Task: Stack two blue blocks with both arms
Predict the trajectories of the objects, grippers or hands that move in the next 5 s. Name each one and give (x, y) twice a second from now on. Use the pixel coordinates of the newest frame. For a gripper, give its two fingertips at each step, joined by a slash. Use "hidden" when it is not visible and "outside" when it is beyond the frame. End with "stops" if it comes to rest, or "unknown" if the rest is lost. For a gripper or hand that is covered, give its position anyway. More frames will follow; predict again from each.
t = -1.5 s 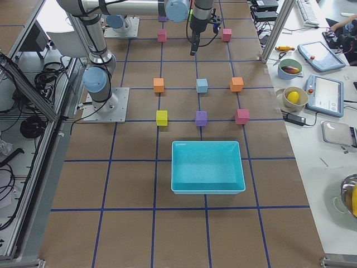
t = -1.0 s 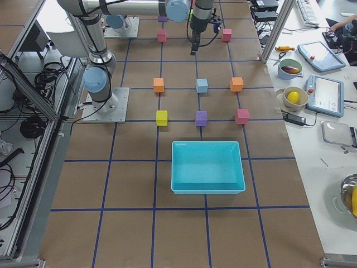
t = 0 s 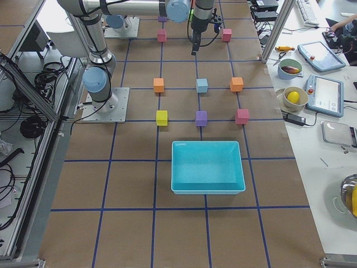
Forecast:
light blue block: (202, 85) (202, 85) (202, 85) (202, 85) (202, 85) (202, 85) (201, 81) (199, 75) (181, 60) (173, 56) (173, 56)
light blue block: hidden hidden hidden hidden hidden (196, 33) hidden hidden (204, 24) stops
robot's left gripper: outside outside (194, 2)/(194, 9) (194, 22)/(194, 29) (196, 28)/(196, 35) (199, 31)/(199, 35) (199, 30)/(199, 34) (200, 28)/(200, 32) (205, 23)/(205, 27) (206, 20)/(206, 24) (206, 20)/(206, 24)
robot's right gripper: (194, 42)/(193, 54) (194, 42)/(193, 54) (199, 47)/(198, 59) (214, 63)/(215, 74) (204, 72)/(206, 83) (200, 78)/(202, 89) (202, 80)/(203, 89) (199, 70)/(200, 76) (182, 53)/(182, 58) (171, 52)/(171, 57) (173, 48)/(172, 56)

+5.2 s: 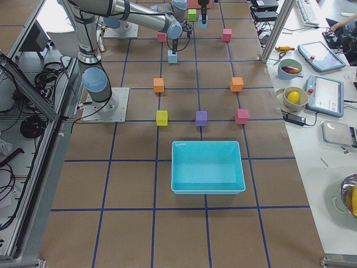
light blue block: (202, 22) hidden hidden (178, 42) (177, 44) (175, 46) stops
robot's left gripper: (205, 19)/(205, 23) (199, 25)/(199, 29) (187, 35)/(187, 39) (180, 40)/(180, 44) (179, 42)/(179, 47) (178, 44)/(178, 49) (176, 44)/(176, 50) (178, 40)/(177, 48) (188, 22)/(189, 28) outside outside
robot's right gripper: (174, 44)/(174, 54) (187, 47)/(187, 57) (195, 46)/(195, 56) (198, 35)/(198, 45) (198, 31)/(198, 41) stops

